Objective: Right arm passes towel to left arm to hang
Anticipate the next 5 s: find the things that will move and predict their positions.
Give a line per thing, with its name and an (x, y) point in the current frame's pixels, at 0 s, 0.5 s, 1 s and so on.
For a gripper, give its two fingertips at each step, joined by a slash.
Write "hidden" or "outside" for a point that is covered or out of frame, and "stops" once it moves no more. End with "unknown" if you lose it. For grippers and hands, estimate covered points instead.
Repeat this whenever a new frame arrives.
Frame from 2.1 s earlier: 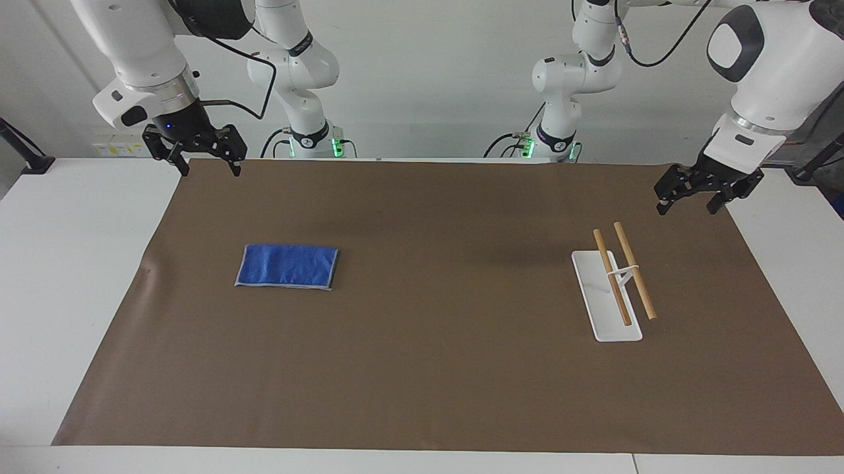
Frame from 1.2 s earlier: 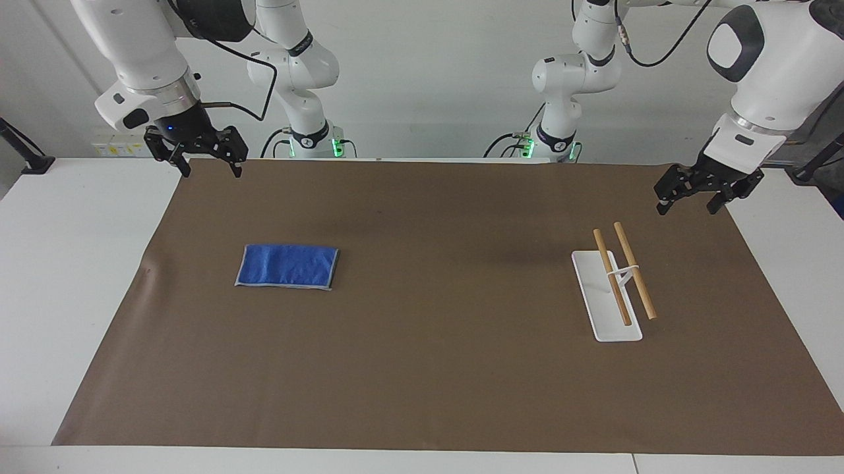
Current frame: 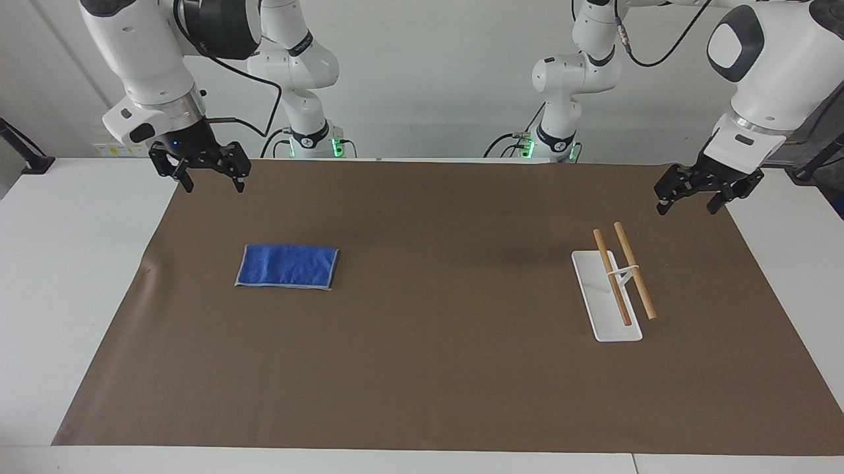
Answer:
blue towel: (287, 266) (287, 266) (287, 266) (287, 266) (288, 268) (290, 271) (297, 274) (302, 272) (336, 261) (378, 258) (438, 258)
robot's left gripper: (664, 211)/(710, 210) (664, 211)/(710, 210) (664, 211)/(710, 210) (664, 211)/(710, 210) (664, 211)/(710, 210) (664, 211)/(710, 210) (664, 211)/(710, 210) (656, 209)/(703, 209) (645, 214)/(687, 209) (614, 241)/(628, 228) (586, 259)/(581, 241)
robot's right gripper: (191, 188)/(239, 188) (225, 231)/(267, 230) (251, 257)/(287, 256) (253, 267)/(288, 267) (257, 271)/(291, 271) (271, 274)/(280, 274) (275, 270)/(277, 270) (293, 262)/(294, 262) (328, 255)/(330, 255) (366, 254)/(367, 254) (426, 255)/(426, 255)

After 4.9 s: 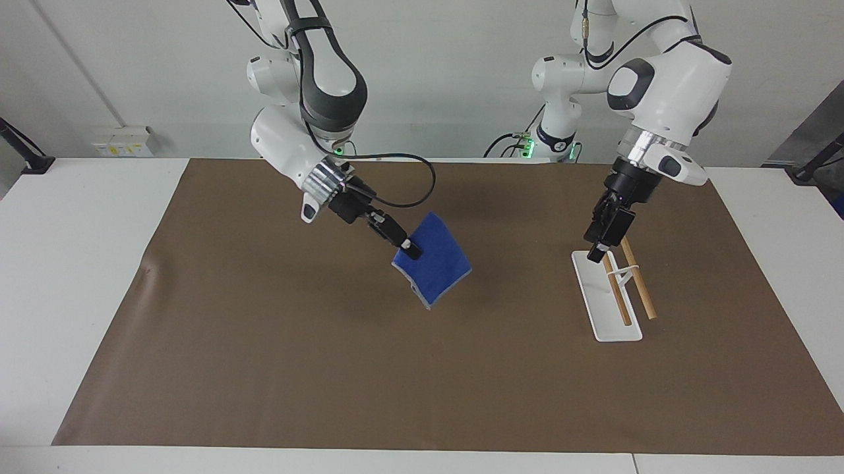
blue towel: (433, 259) (461, 252) (478, 247) (479, 246) (481, 244) (489, 245) (535, 269) (557, 281) (619, 291) (639, 291) (651, 289)
robot's left gripper: (596, 259)/(591, 241) (556, 256)/(546, 239) (524, 261)/(517, 242) (517, 260)/(511, 243) (512, 259)/(510, 254) (519, 261)/(519, 261) (542, 271)/(542, 270) (584, 287)/(583, 286) (651, 293)/(650, 293) (684, 292)/(684, 291) (701, 290)/(701, 289)
robot's right gripper: (417, 256)/(417, 256) (449, 251)/(449, 251) (462, 247)/(462, 248) (463, 247)/(463, 247) (470, 243)/(470, 244) (470, 244)/(470, 245) (441, 264)/(443, 265) (383, 291)/(408, 285) (322, 303)/(361, 295) (279, 291)/(322, 284) (226, 239)/(272, 238)

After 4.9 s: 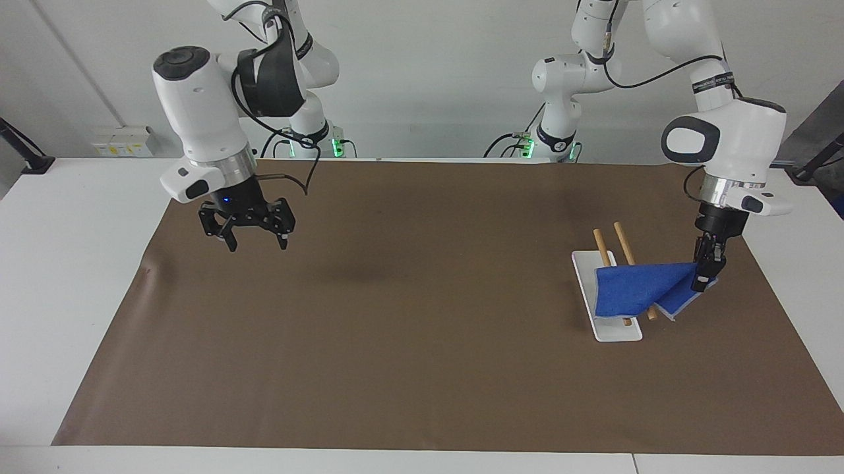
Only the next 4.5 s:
blue towel: (649, 290) (658, 288) (650, 290) (636, 290) (626, 293) stops
robot's left gripper: (699, 290)/(699, 290) (712, 288)/(711, 287) (702, 288)/(702, 288) (676, 278)/(676, 277) (653, 274)/(653, 269) (654, 267)/(656, 252) (679, 245)/(687, 231) (698, 209)/(713, 196) (667, 199)/(694, 189) (666, 194)/(700, 191)
robot's right gripper: (236, 249)/(283, 247) (179, 188)/(224, 192) (179, 178)/(224, 183) (184, 179)/(228, 183) (195, 178)/(241, 183) stops

